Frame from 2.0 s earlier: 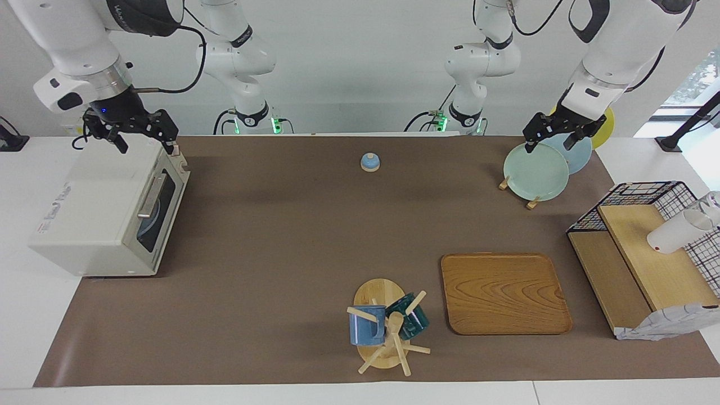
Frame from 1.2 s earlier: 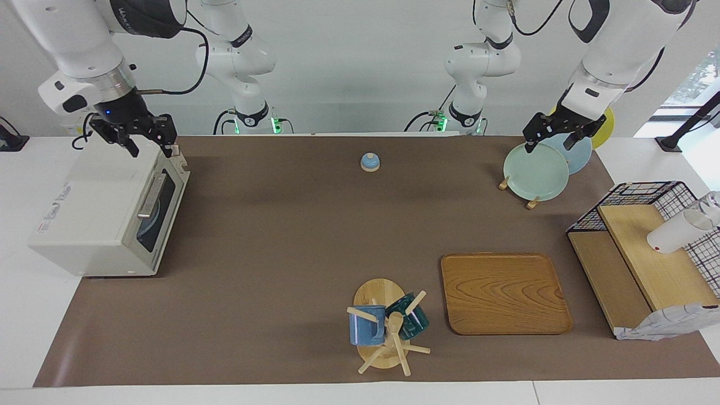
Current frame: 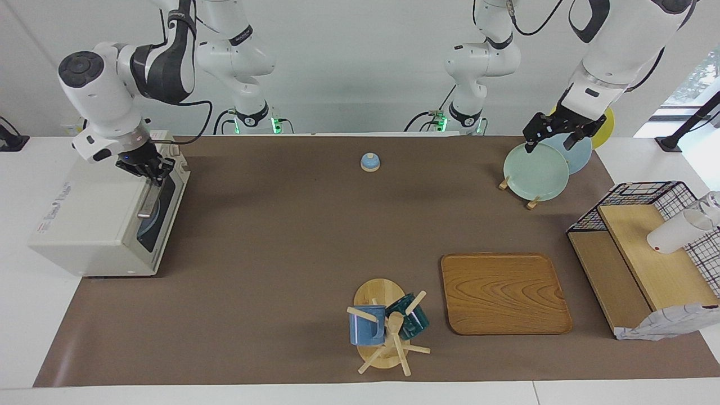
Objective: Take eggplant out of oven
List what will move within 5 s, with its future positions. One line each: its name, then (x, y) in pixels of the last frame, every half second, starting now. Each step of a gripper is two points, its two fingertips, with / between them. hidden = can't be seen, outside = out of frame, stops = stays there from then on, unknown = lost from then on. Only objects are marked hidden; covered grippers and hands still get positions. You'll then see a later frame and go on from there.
toaster oven door: (161, 213) (163, 213) (181, 218) (193, 224) stops
light blue plate: (137, 215) (137, 215) (144, 216) (153, 217) (159, 218) (160, 218) (160, 218) (175, 218) (245, 216) (337, 218) (370, 223)
dark purple eggplant: hidden hidden hidden (141, 215) (146, 218) (147, 218) (147, 218) (163, 219) (233, 216) (325, 216) (366, 222)
robot's right gripper: (158, 183)/(158, 183) (163, 186)/(163, 186) (207, 212)/(208, 212) (224, 227)/(224, 227) (231, 229)/(231, 229) (183, 207)/(198, 208) (184, 216)/(198, 217) (196, 214)/(198, 214) (283, 204)/(284, 204) (377, 218)/(377, 219) (400, 222)/(402, 222)

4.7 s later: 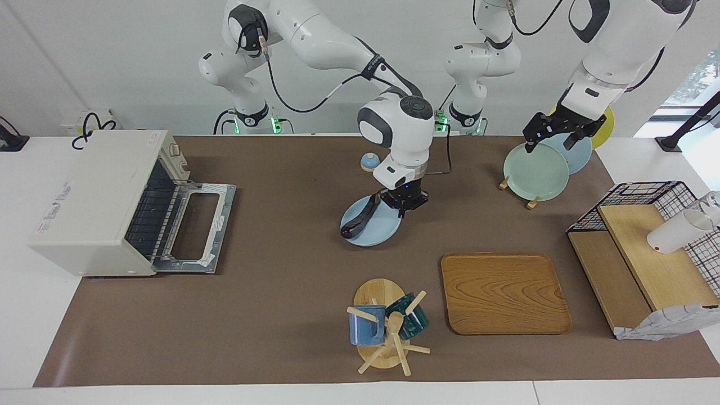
toaster oven door: (197, 227) (197, 227) (197, 227) (197, 227) (193, 225) (176, 218) (162, 213) stops
dark purple eggplant: (360, 218) (371, 224) (375, 226) (375, 226) (375, 227) (375, 227) (375, 230) (429, 241) (492, 266) (514, 287) (510, 293)
robot's left gripper: (531, 149)/(567, 146) (531, 149)/(567, 146) (528, 149)/(565, 146) (446, 168)/(480, 165) (371, 205)/(401, 202) (355, 220)/(383, 218) (359, 221)/(372, 220) (405, 226)/(414, 225) (491, 247)/(499, 247) (501, 279)/(510, 278) (502, 266)/(535, 264)
robot's right gripper: (399, 217)/(400, 217) (395, 225)/(406, 226) (334, 229)/(337, 229) (262, 241)/(263, 241) (226, 238)/(226, 238) (197, 216)/(198, 216) (143, 197)/(148, 197) (135, 169)/(159, 166) (144, 159)/(186, 157) (137, 155)/(178, 154) (139, 156)/(179, 155)

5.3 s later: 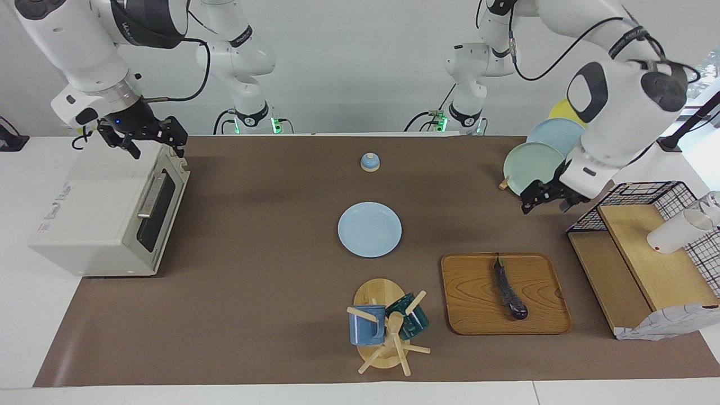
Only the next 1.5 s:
robot's left gripper: (527, 209)/(563, 207) (526, 150)/(561, 148) (528, 145)/(564, 143) unknown

